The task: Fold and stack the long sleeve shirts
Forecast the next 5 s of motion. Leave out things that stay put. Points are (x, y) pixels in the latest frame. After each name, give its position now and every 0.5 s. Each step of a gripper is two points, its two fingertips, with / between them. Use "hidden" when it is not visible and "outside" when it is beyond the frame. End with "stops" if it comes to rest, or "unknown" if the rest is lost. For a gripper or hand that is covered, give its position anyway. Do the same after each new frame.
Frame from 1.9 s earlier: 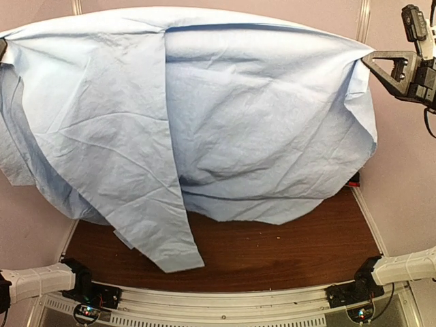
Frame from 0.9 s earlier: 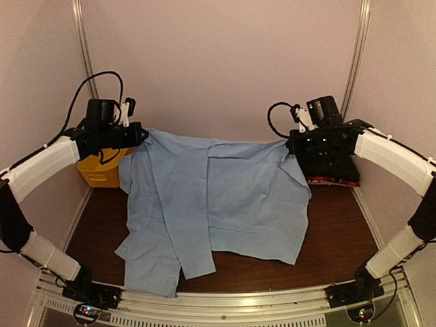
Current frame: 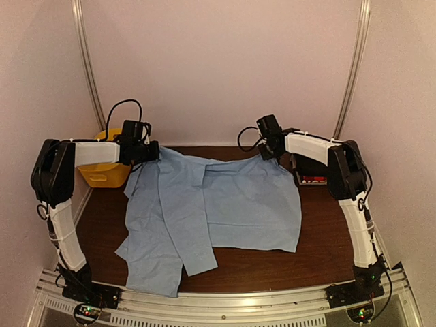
robot's left gripper: (157, 153)/(158, 153) (151, 153)/(156, 152) (150, 157)/(162, 152) (156, 194)/(167, 189) (158, 206)/(167, 203) (162, 211)/(169, 208) (169, 210)/(169, 210) (171, 162)/(171, 162) (170, 131)/(170, 131) (171, 117)/(172, 117) (169, 125)/(169, 125)
robot's right gripper: (270, 152)/(277, 149) (285, 151)/(295, 146) (270, 168)/(281, 165) (266, 191)/(278, 189) (263, 191)/(274, 190) (264, 194)/(275, 193) (264, 194)/(275, 192) (266, 196)/(277, 194) (266, 196)/(277, 194) stops

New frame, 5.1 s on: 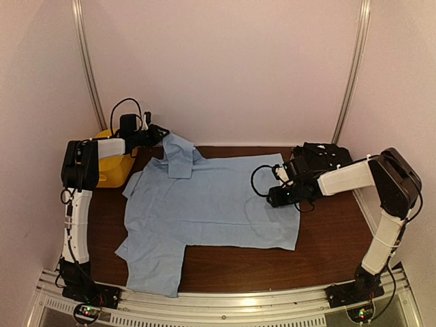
light blue long sleeve shirt: (203, 208) (203, 209) (203, 209) (203, 209) (205, 208) (216, 210) (217, 210) (217, 210) (217, 210) (216, 209) (211, 209)
robot's left gripper: (167, 135)/(169, 132) (153, 142)/(160, 137) (146, 176)/(156, 171) (153, 202)/(164, 200) (159, 219)/(169, 219) (170, 225)/(180, 226) (146, 215)/(159, 215) (134, 244)/(147, 241) (147, 241)/(154, 239) (151, 226)/(152, 226) (139, 213)/(140, 213)
robot's right gripper: (267, 200)/(279, 198) (270, 200)/(281, 198) (273, 197)/(285, 195) (264, 219)/(275, 217) (269, 219)/(280, 218) (282, 217)/(294, 216) (290, 224)/(303, 223) (288, 235)/(302, 235) (285, 237)/(298, 237) (286, 236)/(300, 235) (282, 242)/(299, 236)

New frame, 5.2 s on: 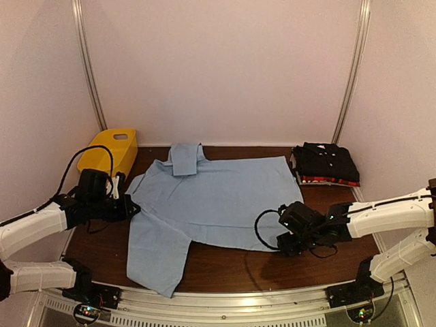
light blue long sleeve shirt: (209, 209) (209, 209) (209, 209) (209, 209) (209, 208) (208, 205) (208, 201) (209, 200) stops
robot's left gripper: (139, 209)/(139, 209) (139, 211)/(139, 211) (139, 211)/(140, 211) (140, 211)/(141, 211) (141, 211)/(141, 211) (140, 211)/(140, 211) (144, 207)/(144, 207) (146, 206)/(148, 206) (139, 206)/(148, 202) (134, 202)/(148, 196) (142, 202)/(155, 197)
robot's right gripper: (278, 247)/(295, 239) (275, 255)/(289, 245) (284, 251)/(296, 243) (294, 249)/(295, 248) (294, 243)/(294, 243) (299, 231)/(299, 231) (295, 212)/(295, 212) (292, 207)/(295, 206) (293, 202)/(301, 198) (275, 183)/(291, 178) (224, 234)/(240, 229)

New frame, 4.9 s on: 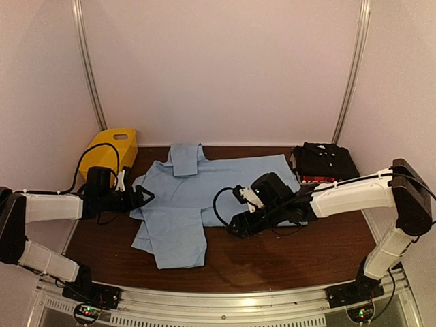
robot's left gripper: (141, 201)/(154, 196) (147, 207)/(158, 202) (147, 207)/(157, 203) (133, 172)/(147, 168) (135, 198)/(148, 193) (140, 223)/(151, 221) (145, 229)/(155, 227) (158, 241)/(168, 243) (168, 241)/(176, 245) (178, 250)/(179, 250) (177, 228)/(177, 228)
robot's right gripper: (228, 230)/(244, 224) (209, 247)/(224, 244) (202, 248)/(216, 246) (196, 250)/(203, 249) (192, 241)/(192, 241) (183, 209)/(183, 209) (190, 200)/(190, 200) (194, 197)/(194, 197) (194, 197)/(194, 197) (193, 195)/(193, 195) (196, 199)/(196, 200)

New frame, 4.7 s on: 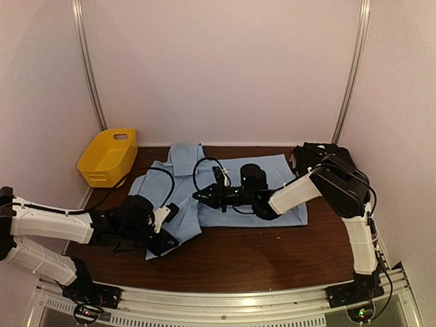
robot's left gripper: (177, 243)/(178, 244) (170, 208)/(171, 209) (158, 159)/(158, 159) (159, 130)/(160, 130) (170, 153)/(171, 153) (185, 170)/(185, 171) (181, 171)/(181, 171) (183, 161)/(183, 160) (179, 172)/(179, 172) (172, 181)/(178, 177) (171, 196)/(180, 193)
robot's right gripper: (194, 196)/(195, 196) (197, 203)/(198, 206) (200, 195)/(205, 201) (217, 192)/(223, 199) (221, 200)/(228, 206) (224, 205)/(230, 211) (224, 205)/(231, 212) (221, 204)/(227, 211) (220, 205)/(227, 211) (219, 208)/(225, 215) (217, 211)/(223, 217)

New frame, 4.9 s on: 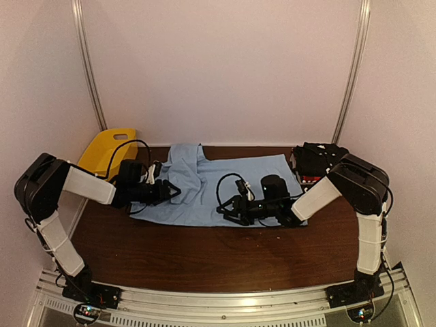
robot's left gripper: (172, 195)/(180, 191) (175, 199)/(179, 198) (179, 164)/(179, 163) (173, 129)/(173, 129) (179, 127)/(179, 126) (182, 132)/(182, 132) (182, 142)/(182, 141) (186, 146)/(186, 145) (187, 147)/(187, 146) (186, 148)/(187, 148) (170, 156)/(177, 156)
robot's right gripper: (217, 210)/(224, 217) (215, 215)/(222, 222) (216, 214)/(223, 221) (216, 215)/(224, 221) (217, 212)/(226, 217) (212, 170)/(223, 171) (202, 148)/(217, 151) (195, 155)/(207, 162) (195, 156)/(200, 160) (202, 155)/(202, 155) (205, 136)/(205, 136)

